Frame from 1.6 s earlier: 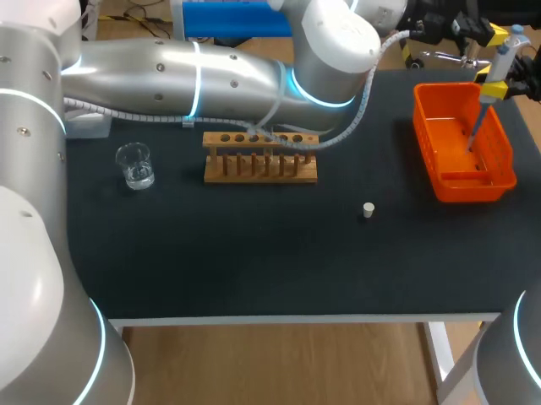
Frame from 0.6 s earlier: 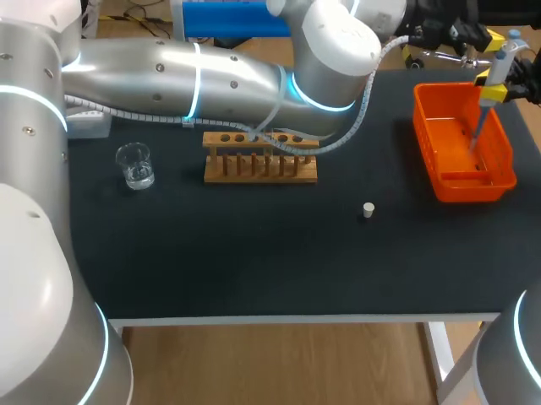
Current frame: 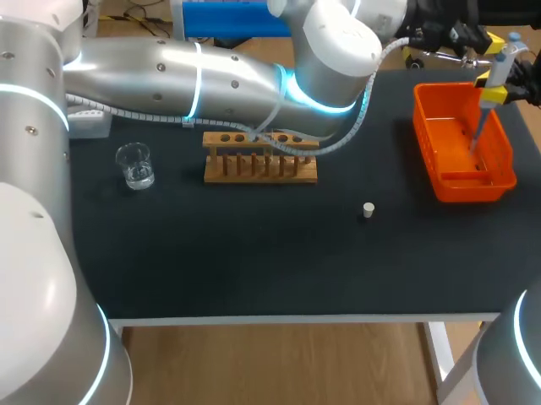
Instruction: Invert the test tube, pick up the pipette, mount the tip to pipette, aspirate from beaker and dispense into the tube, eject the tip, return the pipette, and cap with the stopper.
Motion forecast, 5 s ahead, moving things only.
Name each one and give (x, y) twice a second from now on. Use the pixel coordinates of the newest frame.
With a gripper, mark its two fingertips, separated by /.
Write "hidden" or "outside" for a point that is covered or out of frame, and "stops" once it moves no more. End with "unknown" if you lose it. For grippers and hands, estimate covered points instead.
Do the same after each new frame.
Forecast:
robot's left gripper: (503, 45)/(503, 45) (502, 49)/(502, 49) (501, 53)/(501, 53) (499, 42)/(499, 42) (485, 15)/(494, 29) (457, 7)/(477, 37) (424, 20)/(445, 49) (391, 45)/(412, 76) (363, 77)/(383, 110) (340, 102)/(357, 135) (320, 122)/(334, 156)

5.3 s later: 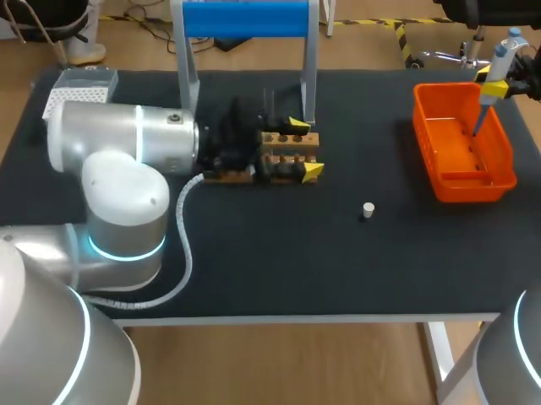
white and blue pipette: (496, 78) (496, 78) (496, 78) (496, 78) (496, 78) (496, 78) (496, 78) (496, 78) (491, 76) (469, 83) (438, 95)
robot's left gripper: (311, 130)/(323, 165) (290, 138)/(303, 172) (286, 143)/(300, 177) (288, 136)/(303, 170) (289, 121)/(304, 155) (293, 116)/(307, 150) stops
robot's right gripper: (479, 87)/(474, 79) (479, 87)/(474, 79) (479, 87)/(474, 79) (479, 87)/(474, 79) (479, 87)/(474, 79) (479, 87)/(474, 79) (479, 87)/(474, 79) (479, 87)/(474, 79) (476, 86)/(470, 78) (453, 88)/(447, 79) (419, 108)/(414, 99)

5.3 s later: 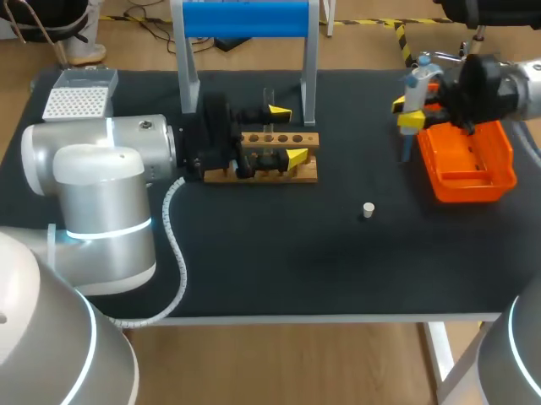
white and blue pipette: (414, 105) (374, 123) (344, 130) (322, 131) (322, 131) (322, 131) (317, 133) (305, 140) (297, 143) (291, 143) (289, 144)
robot's right gripper: (395, 119)/(390, 110) (356, 134)/(351, 126) (323, 145)/(317, 137) (306, 143)/(300, 135) (306, 143)/(300, 135) (306, 143)/(300, 135) (301, 145)/(296, 137) (288, 151)/(283, 142) (278, 155)/(274, 146) (271, 154)/(268, 145) (267, 152)/(264, 143)

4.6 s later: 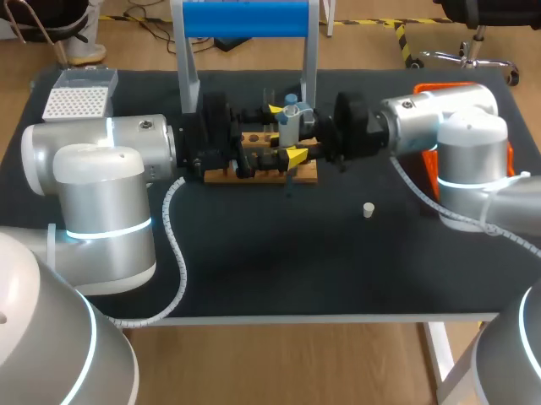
robot's left gripper: (292, 116)/(307, 150) (292, 116)/(307, 150) (294, 120)/(303, 142) (296, 124)/(300, 134) stops
robot's right gripper: (271, 154)/(267, 145) (267, 151)/(264, 142) (266, 152)/(262, 142) (266, 155)/(263, 145) (279, 159)/(269, 129) (319, 156)/(307, 123) (346, 122)/(341, 89) (335, 89)/(333, 60) (322, 65)/(323, 39) (314, 56)/(318, 30) (301, 49)/(306, 25)

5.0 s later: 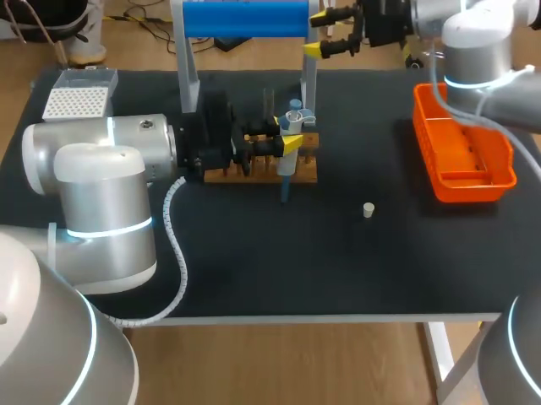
white and blue pipette: (289, 149) (289, 149) (289, 149) (259, 144) (215, 132) (194, 112) (172, 92) (172, 76) (185, 64) (199, 52) (200, 45)
robot's left gripper: (298, 127)/(302, 137) (298, 127)/(302, 137) (298, 127)/(302, 137) (266, 122)/(271, 131) (220, 109)/(227, 117) (185, 91)/(192, 98) (167, 68)/(175, 74) (173, 51)/(182, 56) (191, 40)/(200, 44) (200, 30)/(210, 34) (195, 17)/(206, 19)

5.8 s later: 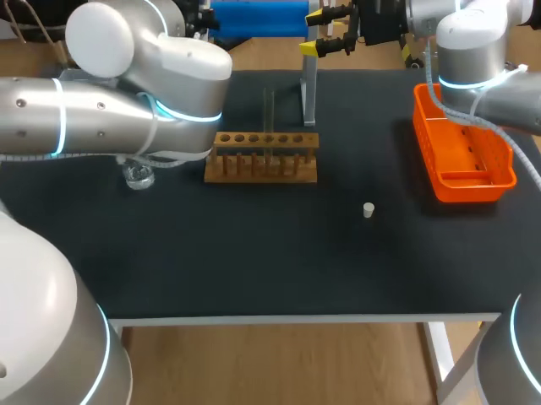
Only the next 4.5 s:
robot's left gripper: (199, 10)/(210, 12) (199, 9)/(210, 11) (202, 10)/(212, 11) (204, 12)/(214, 13) (205, 16)/(215, 17) (195, 17)/(229, 22) (194, 11)/(231, 17) (190, 6)/(229, 13) (194, 25)/(232, 33) (196, 34)/(230, 54)

